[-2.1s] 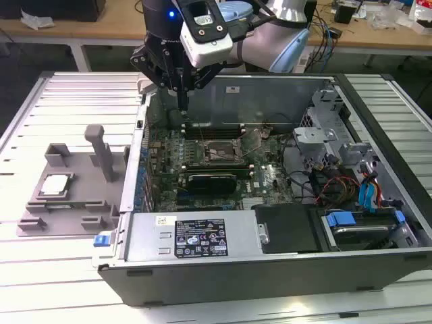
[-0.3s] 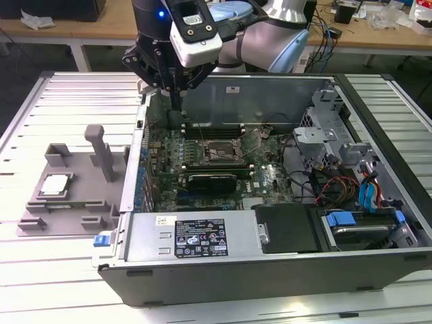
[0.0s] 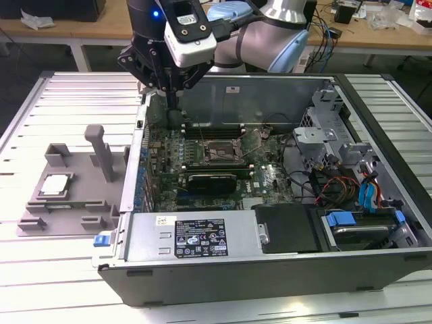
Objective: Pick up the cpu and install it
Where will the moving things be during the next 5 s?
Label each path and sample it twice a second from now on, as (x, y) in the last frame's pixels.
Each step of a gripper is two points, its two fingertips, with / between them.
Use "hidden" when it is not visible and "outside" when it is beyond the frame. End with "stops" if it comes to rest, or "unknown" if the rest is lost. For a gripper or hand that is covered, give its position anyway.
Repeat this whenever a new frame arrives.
gripper: (175, 114)/(174, 114) (170, 114)/(169, 114) (167, 114)/(167, 114) (160, 114)/(159, 114) (154, 115)/(154, 115) (148, 115)/(147, 115) (141, 115)/(141, 115) (132, 115)/(132, 115) (124, 115)/(124, 115) (116, 115)/(115, 115) (108, 116)/(108, 116)

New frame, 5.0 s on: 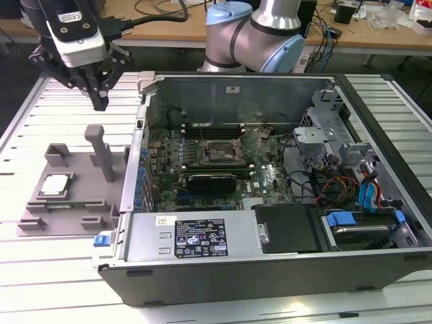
gripper: (108, 116)/(108, 116) (99, 116)/(99, 116) (89, 116)/(89, 116) (80, 118)/(79, 118) (72, 122)/(72, 122) (69, 127)/(69, 127) (67, 133)/(67, 133) (65, 138)/(65, 138) (61, 142)/(61, 142) stops

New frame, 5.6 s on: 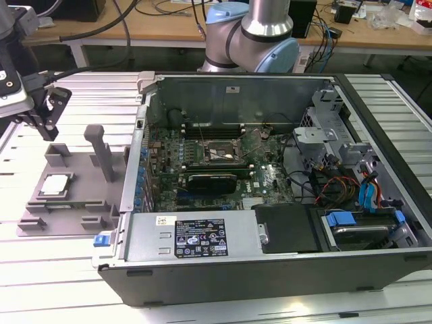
gripper: (59, 144)/(59, 144) (58, 144)/(57, 144) (56, 145)/(56, 145) (54, 146)/(54, 146) (54, 147)/(53, 147) (53, 149)/(53, 149) (53, 152)/(53, 152) (49, 157)/(49, 157) (50, 161)/(50, 161) (51, 165)/(51, 165) (53, 173)/(53, 173)

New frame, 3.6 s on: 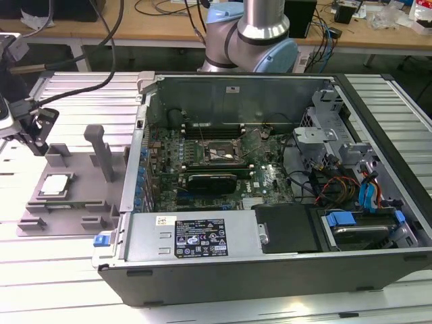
gripper: (49, 157)/(49, 157) (50, 162)/(50, 162) (52, 167)/(51, 167) (53, 174)/(53, 174) (55, 179)/(55, 179) (55, 179)/(55, 179) (55, 179)/(54, 180) (63, 179)/(46, 179) (68, 179)/(42, 179) (69, 182)/(44, 182) (70, 185)/(45, 185)

